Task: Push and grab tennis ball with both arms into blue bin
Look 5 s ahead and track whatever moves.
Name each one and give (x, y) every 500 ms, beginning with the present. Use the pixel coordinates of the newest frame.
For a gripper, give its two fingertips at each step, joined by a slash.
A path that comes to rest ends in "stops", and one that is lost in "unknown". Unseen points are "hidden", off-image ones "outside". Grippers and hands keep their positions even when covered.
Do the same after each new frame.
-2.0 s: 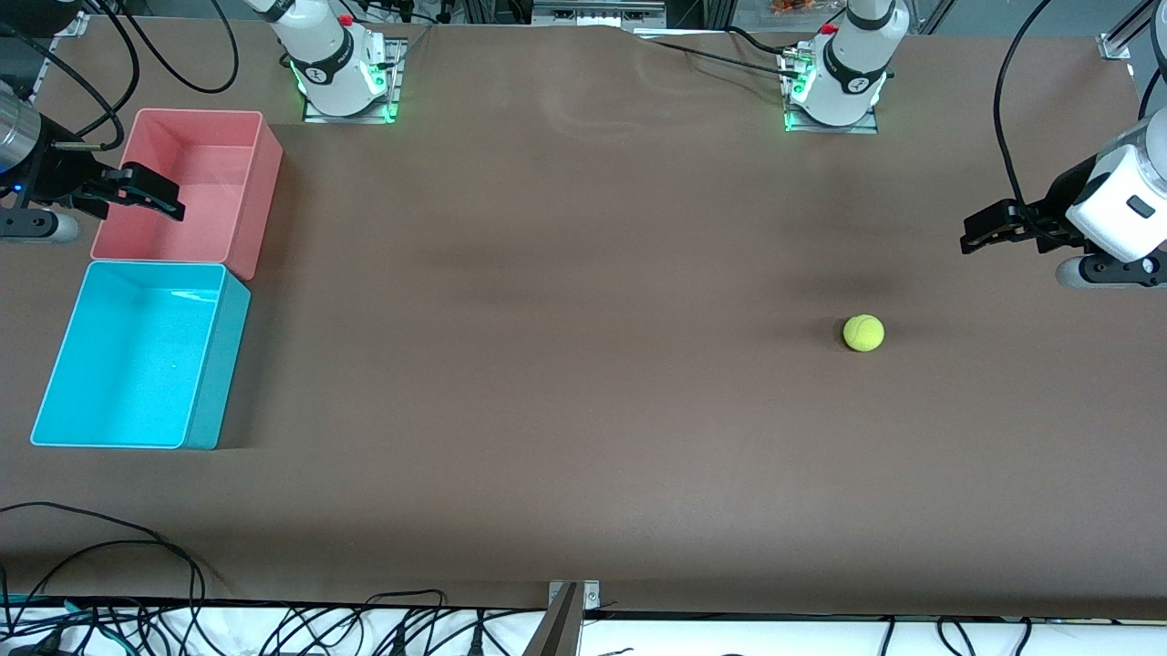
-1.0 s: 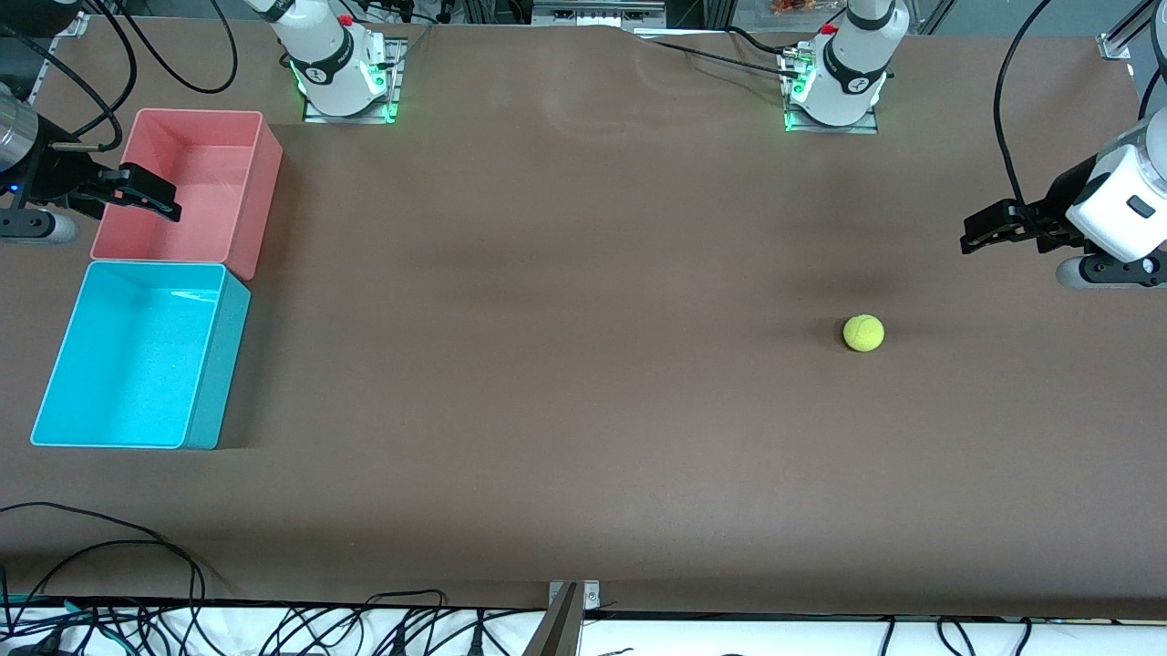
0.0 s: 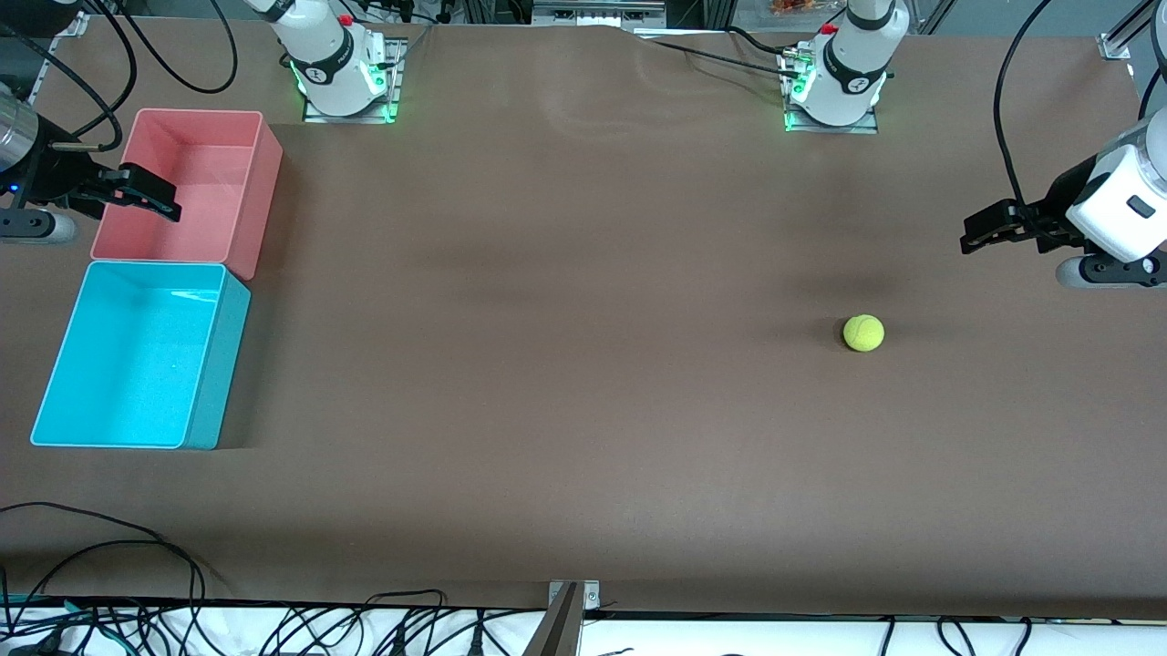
right gripper: (963, 250)/(965, 224) (963, 250)/(965, 224) (963, 250)/(965, 224) (963, 250)/(965, 224) (963, 250)/(965, 224) (963, 250)/(965, 224) (963, 250)/(965, 224) (963, 250)/(965, 224) (963, 250)/(965, 224) (966, 250)/(969, 224) (992, 254)/(997, 229)

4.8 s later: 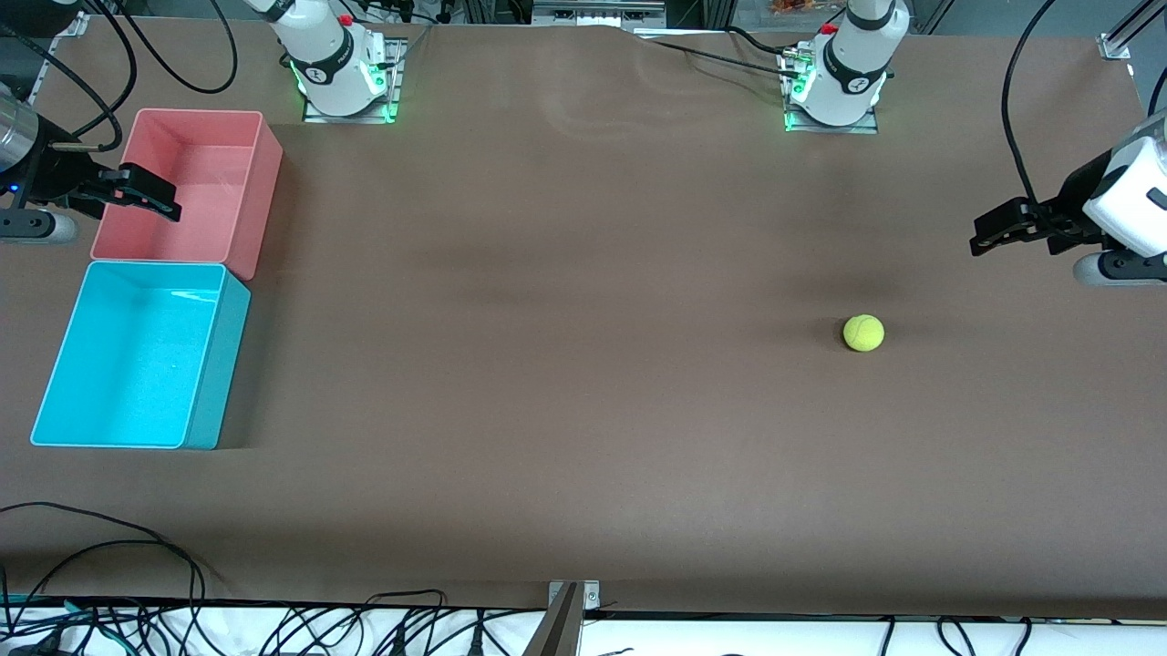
yellow tennis ball: (863, 332) (863, 332) (863, 332) (863, 332) (863, 332) (863, 332) (863, 332) (863, 332) (863, 332) (798, 332) (731, 328)
right gripper: (972, 251)/(975, 224) (1023, 257)/(1030, 236) (1067, 267)/(1082, 259) (1048, 306)/(1066, 305) (992, 328)/(1009, 328) (952, 328)/(967, 328) (930, 328)/(945, 328) (910, 330)/(925, 330) (901, 332)/(915, 332) (856, 326)/(869, 327) (850, 325)/(863, 326)

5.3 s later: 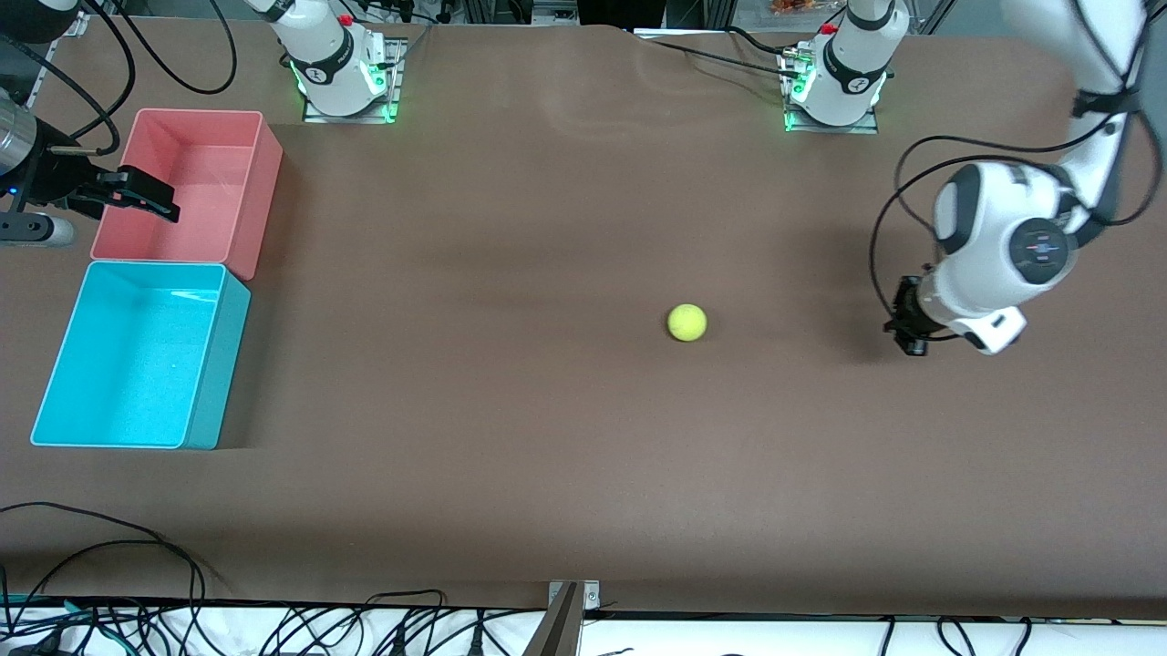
yellow tennis ball: (687, 323) (634, 310) (600, 297) (584, 290) (578, 286) (578, 286) (578, 286) (578, 286) (568, 292) (523, 304) (423, 309)
left gripper: (177, 219)/(173, 195) (186, 222)/(182, 200) (259, 220)/(255, 195) (397, 228)/(395, 204) (496, 257)/(501, 236) (560, 276)/(564, 255) (587, 285)/(594, 262) (585, 297)/(596, 271) (576, 303)/(587, 277) (535, 314)/(546, 286) (444, 314)/(451, 288)
right gripper: (886, 328)/(899, 330) (965, 332)/(981, 335) (1010, 339)/(1025, 341) (1017, 333)/(1023, 315) (1022, 311)/(1025, 284) (1018, 305)/(1022, 276) stops

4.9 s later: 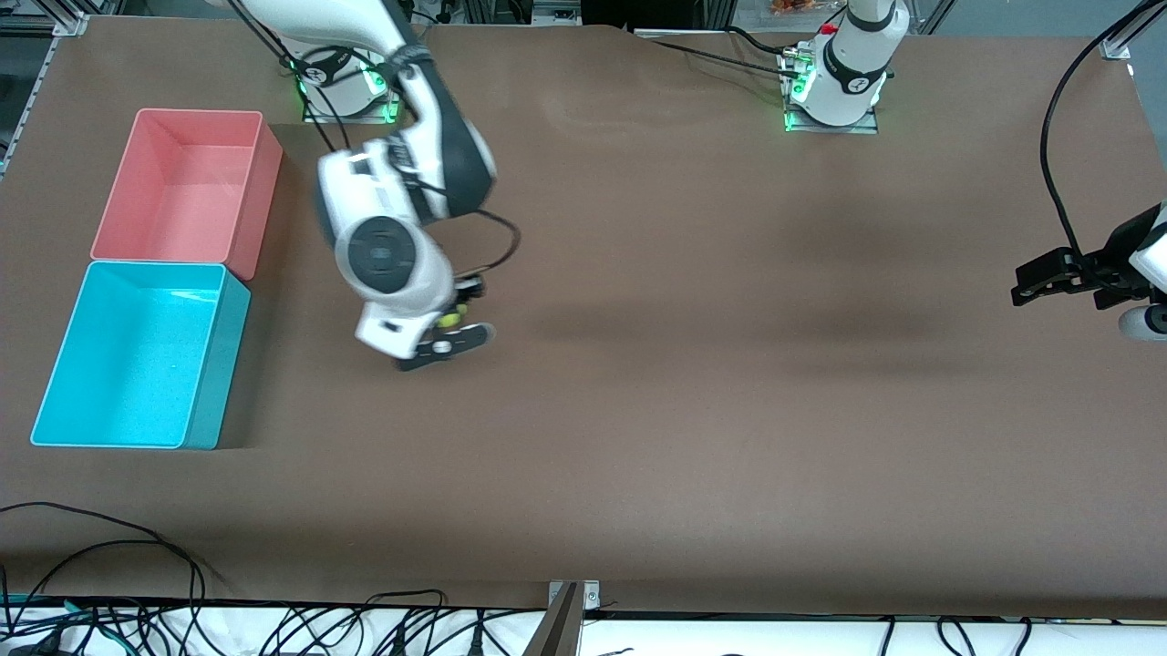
yellow tennis ball: (449, 310) (310, 304) (184, 297) (128, 302) (171, 302) (182, 302) (191, 306) stops
left gripper: (467, 317)/(476, 288) (345, 302)/(343, 286) (219, 301)/(217, 290) (159, 306)/(157, 295) (200, 308)/(198, 297) (208, 308)/(208, 297) (211, 312)/(213, 299) (179, 301)/(184, 288) (173, 290)/(174, 277) (184, 282)/(183, 268) (202, 266)/(196, 250)
right gripper: (1014, 302)/(1018, 273) (1014, 302)/(1018, 273) (1014, 302)/(1018, 273) (1014, 302)/(1018, 273) (1014, 302)/(1018, 273) (1014, 302)/(1018, 273) (1014, 302)/(1018, 273) (1014, 302)/(1018, 273) (1014, 302)/(1018, 273) (999, 298)/(1003, 269) (970, 292)/(973, 263)

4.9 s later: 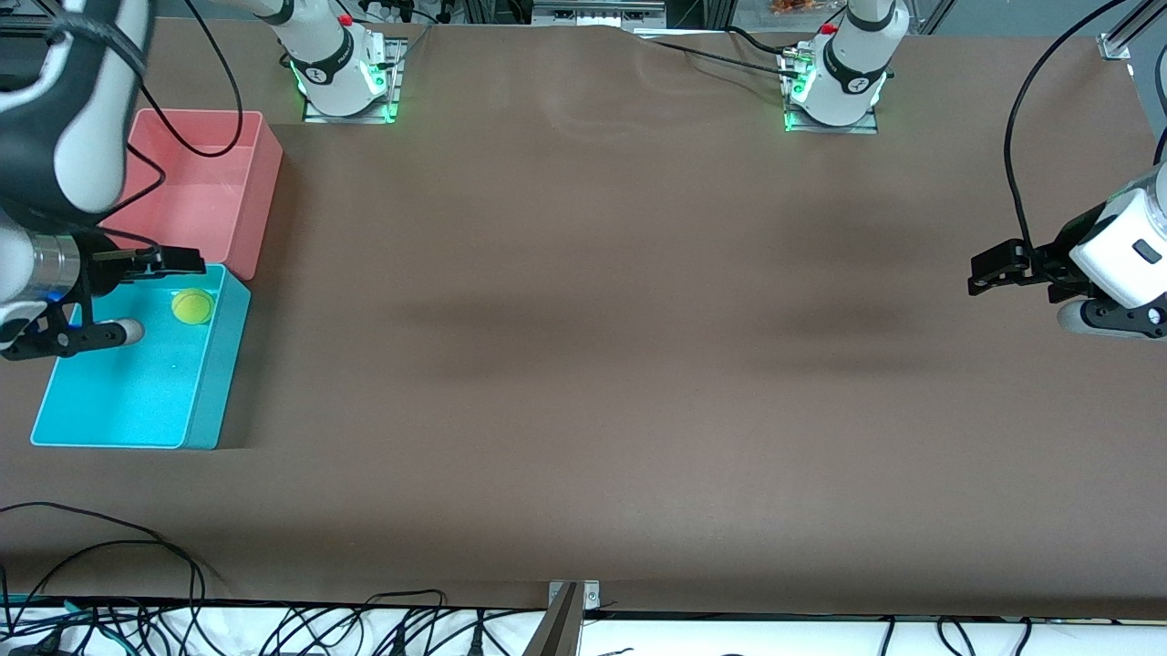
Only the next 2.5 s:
left gripper: (204, 270)/(199, 253) (192, 251)/(182, 233) (144, 231)/(135, 208) (151, 198)/(144, 174) (174, 204)/(170, 179) (182, 204)/(179, 179)

